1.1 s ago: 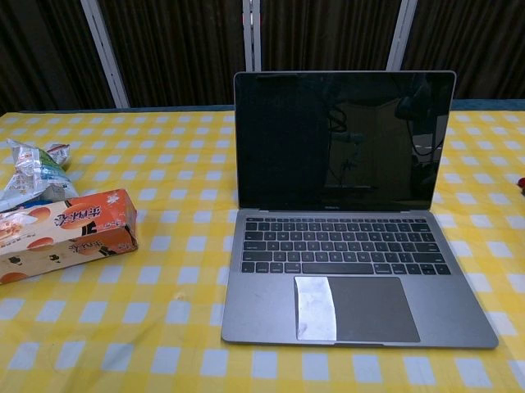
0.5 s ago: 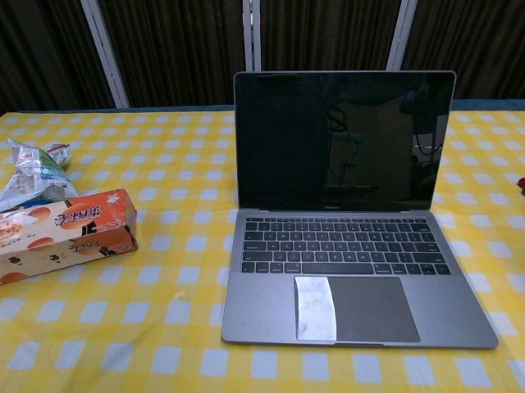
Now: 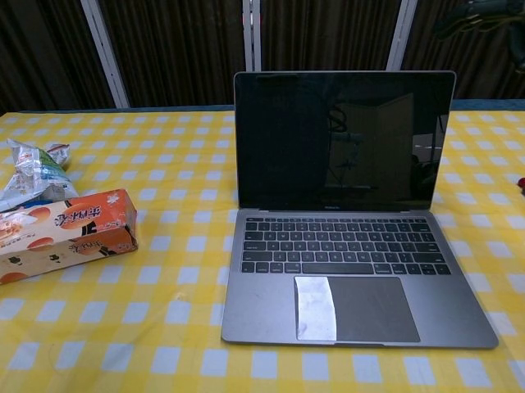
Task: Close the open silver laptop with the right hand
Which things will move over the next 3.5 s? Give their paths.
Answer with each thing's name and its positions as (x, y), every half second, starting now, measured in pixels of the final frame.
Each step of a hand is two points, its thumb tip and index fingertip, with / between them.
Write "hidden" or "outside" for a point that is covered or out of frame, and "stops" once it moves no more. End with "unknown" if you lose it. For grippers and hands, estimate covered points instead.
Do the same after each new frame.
silver laptop: (349, 211) (349, 211) (349, 212) (350, 223) (352, 254) (355, 283) (350, 287) (348, 287)
right robot hand: (513, 26)/(435, 35) (413, 43)/(364, 57) (404, 48)/(358, 68) (413, 56)/(357, 84) (422, 113)/(351, 142) (422, 201)/(345, 223) (437, 264)/(366, 277) (460, 214)/(378, 211)

